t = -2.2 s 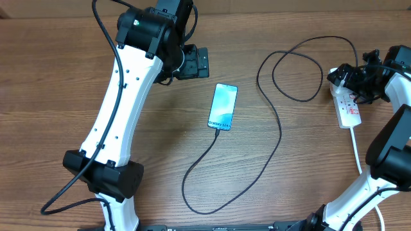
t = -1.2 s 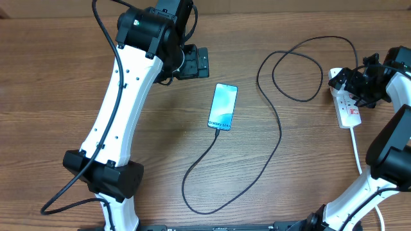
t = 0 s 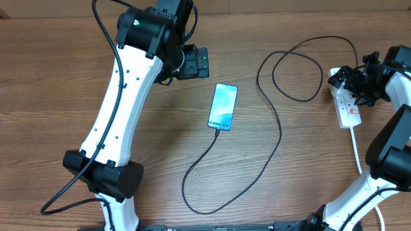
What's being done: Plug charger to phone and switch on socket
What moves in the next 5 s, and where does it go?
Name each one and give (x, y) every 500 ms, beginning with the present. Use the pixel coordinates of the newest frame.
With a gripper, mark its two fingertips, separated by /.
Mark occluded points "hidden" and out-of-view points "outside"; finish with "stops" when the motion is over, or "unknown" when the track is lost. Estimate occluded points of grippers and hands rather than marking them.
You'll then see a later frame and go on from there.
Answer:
robot's right gripper: (330, 80)/(352, 93) (330, 81)/(352, 94) (329, 81)/(351, 94) (329, 81)/(351, 94) (329, 81)/(350, 94) (327, 81)/(349, 94) (323, 83)/(344, 98) (344, 70)/(370, 87) (352, 68)/(380, 87) stops

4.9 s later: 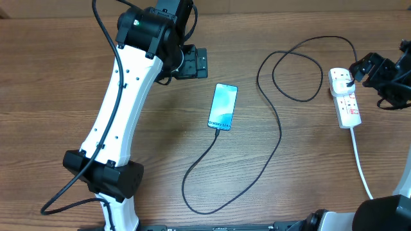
robot's left gripper: (164, 76)/(201, 73) (173, 49)/(210, 49) (163, 61)/(200, 64) (137, 83)/(174, 84) (114, 113)/(149, 113) (107, 129)/(140, 126) (105, 138)/(138, 134) (107, 137)/(141, 135) stops
robot's right gripper: (352, 68)/(380, 87) (352, 68)/(380, 87) (352, 68)/(380, 87) (352, 68)/(380, 87) (352, 68)/(380, 87) (352, 68)/(380, 87) (352, 68)/(380, 87) (352, 68)/(380, 87) (352, 68)/(380, 87) (352, 68)/(380, 87) (354, 59)/(383, 76)

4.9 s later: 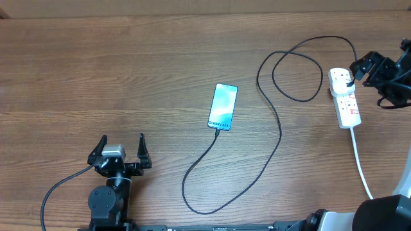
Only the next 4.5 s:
robot's right gripper: (353, 66)/(381, 84) (318, 49)/(350, 54) (291, 102)/(324, 96) (292, 121)/(325, 117) (287, 132)/(317, 130) (291, 131)/(323, 128) (294, 130)/(326, 127) stops

